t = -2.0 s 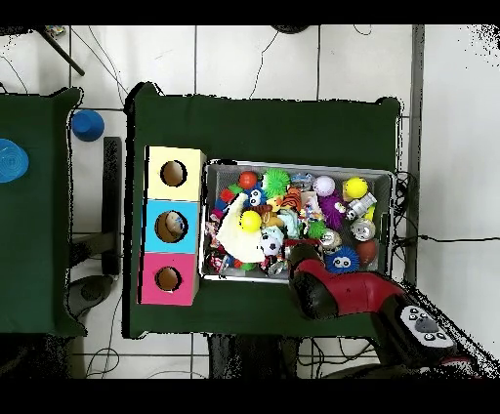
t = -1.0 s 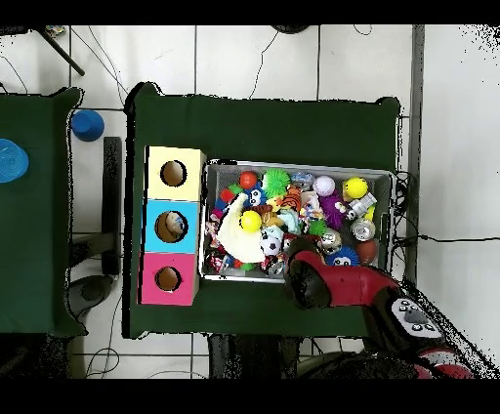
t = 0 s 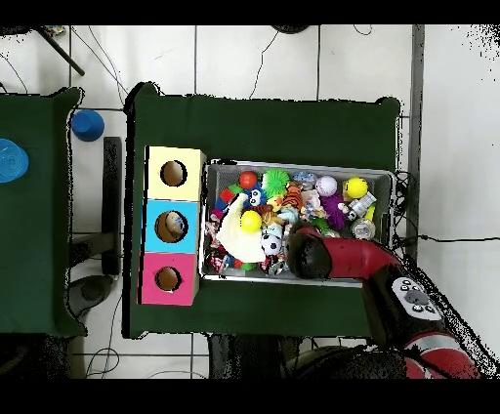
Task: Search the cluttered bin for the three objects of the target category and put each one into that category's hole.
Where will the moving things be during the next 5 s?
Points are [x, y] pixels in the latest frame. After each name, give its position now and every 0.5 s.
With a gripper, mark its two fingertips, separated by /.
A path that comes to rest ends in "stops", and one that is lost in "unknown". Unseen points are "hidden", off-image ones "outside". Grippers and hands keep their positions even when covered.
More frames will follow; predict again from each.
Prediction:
light blue cloth: [286, 220] [285, 220] [286, 220] [286, 223] [286, 227] hidden [286, 230] stops
gripper: [292, 223]/[306, 224] [286, 227]/[300, 229] [289, 224]/[303, 226] [293, 221]/[308, 223] [296, 211]/[312, 213] [289, 192]/[305, 193] [278, 176]/[294, 176] [282, 170]/[298, 171] [306, 175]/[321, 177] [316, 176]/[330, 179] [300, 176]/[314, 179]

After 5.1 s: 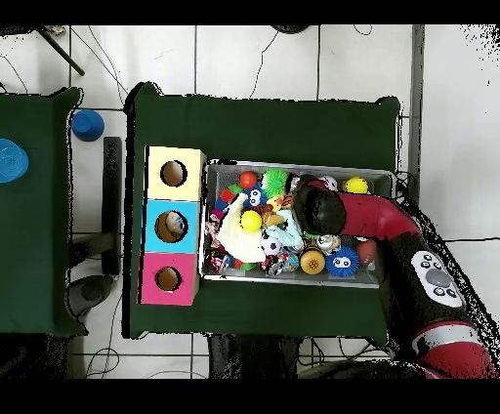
gripper: [298, 177]/[312, 179] [294, 175]/[308, 178] [294, 176]/[308, 178] [296, 175]/[311, 177] [302, 175]/[317, 177] [305, 174]/[319, 177] [305, 174]/[320, 176] stops

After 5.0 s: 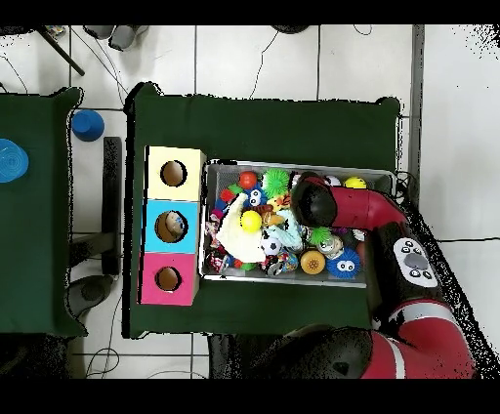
gripper: [309, 176]/[309, 176] [303, 176]/[313, 177] [301, 177]/[315, 179] [301, 181]/[315, 183] [302, 186]/[316, 188] [304, 189]/[316, 191] [310, 189]/[310, 189] [310, 189]/[310, 189] [306, 189]/[312, 189] [301, 188]/[315, 190] [299, 188]/[313, 190]

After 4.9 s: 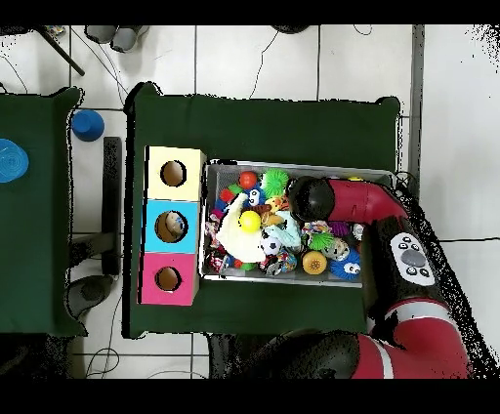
striped tiger toy: [291, 201] hidden hidden hidden [295, 196] [298, 194] [300, 192] [295, 188] [291, 186] [288, 184] [288, 183]
gripper: [300, 188]/[314, 190] [299, 190]/[313, 191] [298, 192]/[313, 193] [300, 195]/[314, 195] [308, 198]/[323, 198] [320, 206]/[334, 208] [318, 202]/[332, 205] [307, 199]/[321, 201] [308, 197]/[321, 200] [309, 194]/[322, 198] [310, 187]/[324, 190]

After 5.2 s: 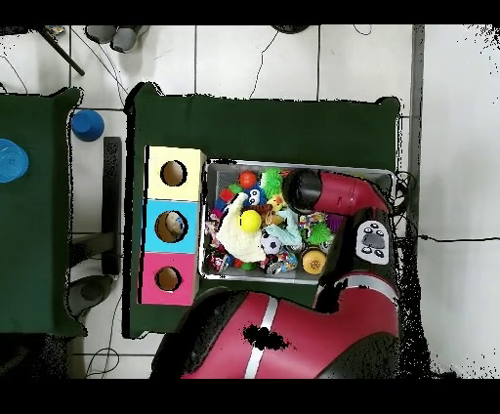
gripper: [310, 187]/[324, 190] [310, 187]/[319, 190] [311, 188]/[318, 189] [311, 188]/[317, 190] [311, 189]/[317, 191] [309, 189]/[315, 191] [302, 200]/[302, 200] [300, 205]/[300, 205] [298, 206]/[298, 206] [297, 199]/[306, 202] [298, 197]/[311, 201]

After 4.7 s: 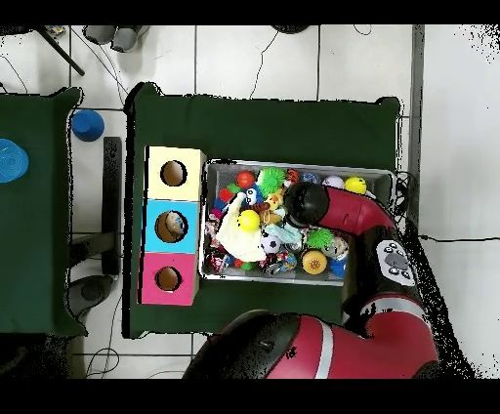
gripper: [298, 197]/[311, 202] [298, 197]/[312, 201] [301, 195]/[314, 198] [306, 191]/[319, 194] [308, 190]/[321, 193] [308, 190]/[317, 192] [309, 190]/[309, 190] [309, 191]/[309, 191] [308, 193]/[308, 193] [309, 195]/[309, 195] [310, 201]/[310, 201]

